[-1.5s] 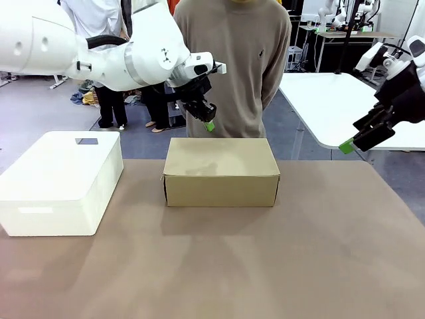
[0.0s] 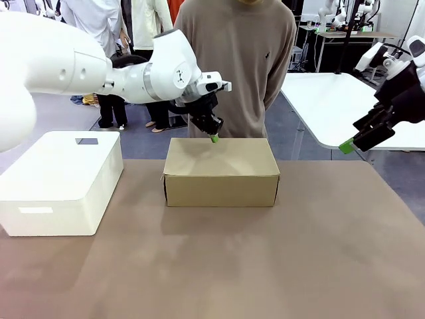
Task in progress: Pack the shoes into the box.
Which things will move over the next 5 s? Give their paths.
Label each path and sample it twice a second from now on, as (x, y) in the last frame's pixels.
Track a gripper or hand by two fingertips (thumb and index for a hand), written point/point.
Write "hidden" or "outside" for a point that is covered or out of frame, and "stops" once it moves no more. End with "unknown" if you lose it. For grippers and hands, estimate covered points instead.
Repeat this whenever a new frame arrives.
brown cardboard shoe box: (222, 172) (222, 172) (222, 172) (222, 172) (222, 172) (222, 172) (222, 172) (222, 172) (222, 172) (261, 139) (318, 107)
hand on the left: outside outside outside outside outside outside outside (183, 127)/(181, 138) (173, 148)/(164, 171) (217, 119)/(216, 145) (309, 101)/(321, 122)
hand on the right: outside outside outside outside outside outside (268, 154)/(272, 160) (265, 136)/(271, 146) (268, 148)/(279, 167) (285, 111)/(298, 122) (298, 79)/(316, 79)
robot's left gripper: (216, 143)/(216, 143) (211, 125)/(211, 125) (214, 130)/(214, 130) (215, 128)/(215, 128) (213, 126)/(212, 126) (192, 146)/(182, 141) (162, 149)/(145, 134) (146, 148)/(132, 132) stops

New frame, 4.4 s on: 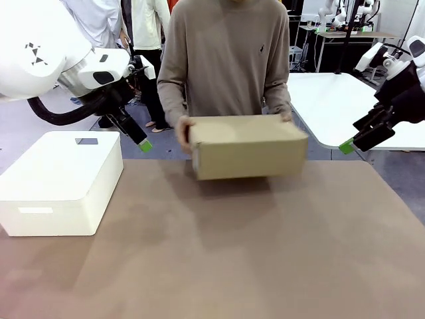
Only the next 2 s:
brown cardboard shoe box: (248, 147) (315, 106) (332, 112) (342, 115) (342, 115)
hand on the left: (195, 124)/(191, 151) (303, 100)/(315, 121) (333, 106)/(342, 127) (317, 123)/(320, 139) (266, 143)/(262, 152)
hand on the right: (282, 120)/(294, 133) (297, 77)/(314, 78) (305, 85)/(321, 85) (310, 89)/(325, 89) outside

